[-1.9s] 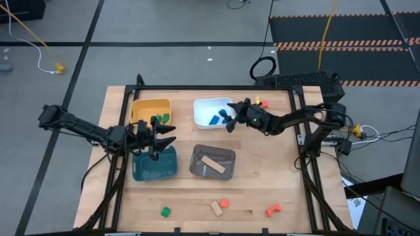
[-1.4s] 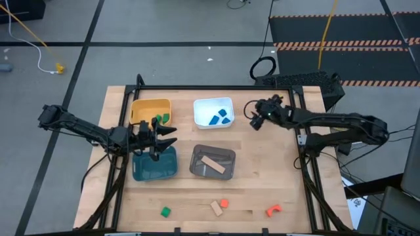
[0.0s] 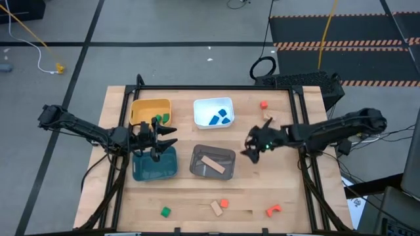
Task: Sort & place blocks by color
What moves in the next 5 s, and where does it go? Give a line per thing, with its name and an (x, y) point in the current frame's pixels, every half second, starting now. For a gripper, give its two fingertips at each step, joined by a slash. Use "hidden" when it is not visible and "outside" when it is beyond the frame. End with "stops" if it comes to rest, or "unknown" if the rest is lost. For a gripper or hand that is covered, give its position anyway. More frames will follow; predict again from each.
red arch block: (274, 210) (273, 210) (273, 210) (271, 208) (267, 205) (264, 201) (249, 185) (233, 165) (227, 148) (222, 146) (214, 148)
robot's left gripper: (177, 130)/(178, 139) (177, 130)/(178, 139) (178, 131)/(178, 140) (178, 133)/(179, 141) (179, 134)/(179, 141) (179, 134)/(179, 142) (180, 140)/(179, 148) (188, 143)/(188, 154) (199, 146)/(199, 159) (211, 143)/(213, 155) (211, 141)/(213, 154)
robot's right gripper: (240, 151)/(244, 144) (257, 193)/(257, 184) (276, 202)/(272, 191) (276, 211)/(271, 200) (274, 207)/(270, 199) (271, 206)/(269, 202) (244, 188)/(243, 184) (230, 158)/(231, 154) (227, 144)/(228, 140) (221, 143)/(221, 139) (213, 145)/(213, 141)

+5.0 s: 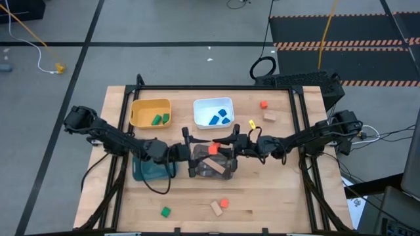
red arch block: (214, 148) (211, 146) (211, 144) (211, 142) (210, 137) (204, 134) (185, 147) (167, 160) hidden hidden hidden
robot's left gripper: (211, 141)/(213, 154) (212, 138)/(214, 150) (213, 137)/(215, 150) (213, 135)/(215, 144) (213, 135)/(215, 142) (208, 129)/(210, 135) (184, 138)/(187, 143) (170, 156)/(172, 161) (168, 156)/(171, 161) (172, 149)/(175, 155) (182, 147)/(183, 154)
robot's right gripper: (213, 145)/(213, 141) (211, 142)/(212, 138) (211, 141)/(211, 137) (211, 140)/(211, 136) (212, 144)/(214, 137) (229, 145)/(232, 135) (234, 147)/(238, 139) (236, 150)/(239, 142) (253, 134)/(259, 128) (262, 124)/(270, 119) (267, 120)/(274, 114)

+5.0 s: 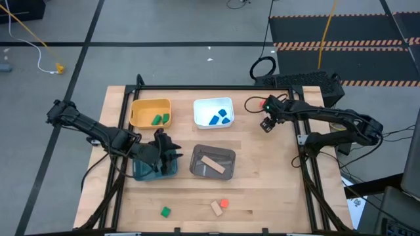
short wooden block: hidden hidden hidden hidden hidden (235, 130) (228, 142) stops
robot's left gripper: (182, 147)/(183, 154) (182, 147)/(184, 154) (182, 147)/(184, 154) (184, 147)/(186, 154) (189, 138)/(192, 146) (203, 135)/(208, 146) (213, 138)/(217, 148) (213, 137)/(217, 147) (214, 137)/(217, 144) stops
robot's right gripper: (267, 120)/(274, 114) (265, 120)/(271, 114) (266, 119)/(269, 116) (258, 117)/(262, 114) (238, 120)/(240, 117) (232, 131)/(233, 126) (225, 141)/(226, 136) stops

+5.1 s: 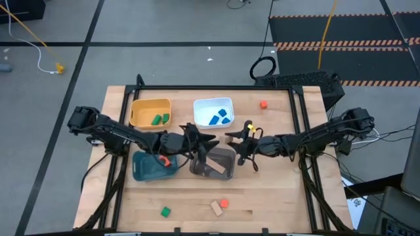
short wooden block: (229, 140) (228, 136) (226, 134) (224, 133) (223, 132) (222, 132) (222, 139) (221, 155) (213, 169) hidden (205, 170)
robot's left gripper: (216, 136)/(219, 141) (214, 132)/(218, 136) (211, 128)/(218, 134) (215, 130)/(221, 134) (216, 130)/(222, 134) (217, 129)/(220, 132) (217, 132)/(220, 135) (219, 153)/(221, 156) (211, 165)/(213, 169) (209, 162)/(212, 169) (215, 162)/(217, 168)
robot's right gripper: (225, 139)/(226, 134) (226, 136)/(227, 131) (224, 137)/(224, 132) (223, 132)/(224, 127) (220, 132)/(221, 127) (218, 135)/(220, 128) (222, 142)/(225, 129) (237, 137)/(242, 127) (253, 126)/(261, 120) (259, 117)/(268, 114) (260, 106)/(269, 104)

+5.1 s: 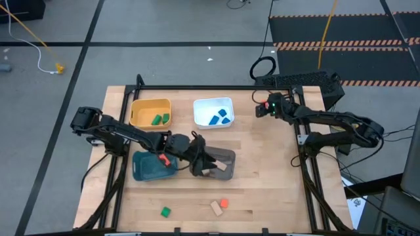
red cube: (264, 104) (264, 104) hidden (250, 97) (245, 108) (237, 127) (227, 132) (223, 129) (222, 127) (219, 128) (219, 129)
robot's left gripper: (216, 161)/(217, 167) (214, 158)/(214, 164) (214, 158)/(214, 164) (211, 159)/(212, 166) (212, 148)/(212, 158) (212, 132)/(215, 141) (217, 128)/(219, 138) (217, 127)/(220, 137) (218, 124)/(221, 137) stops
robot's right gripper: (259, 105)/(268, 103) (260, 105)/(268, 103) (261, 102)/(264, 102) (255, 100)/(259, 99) (237, 110)/(237, 109) (237, 130)/(235, 127) (229, 130)/(228, 127) (224, 127)/(223, 124) (225, 126)/(224, 123) (220, 127)/(219, 124) (220, 127)/(219, 124)

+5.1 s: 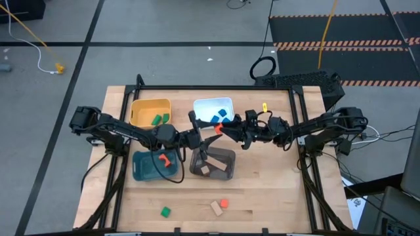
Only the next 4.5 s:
red cube: (219, 129) (219, 131) (216, 145) (185, 142) (180, 161) hidden (148, 171) hidden hidden (148, 171)
robot's left gripper: (219, 123)/(222, 134) (220, 127)/(222, 134) (217, 140)/(219, 147) (185, 138)/(190, 144) (181, 157)/(185, 162) (173, 158)/(177, 162) (188, 159)/(188, 159) (186, 178)/(187, 180) (175, 198)/(177, 200) (170, 200)/(174, 200)
robot's right gripper: (220, 127)/(219, 124) (222, 130)/(219, 126) (231, 138)/(226, 132) (231, 143)/(228, 136) stops

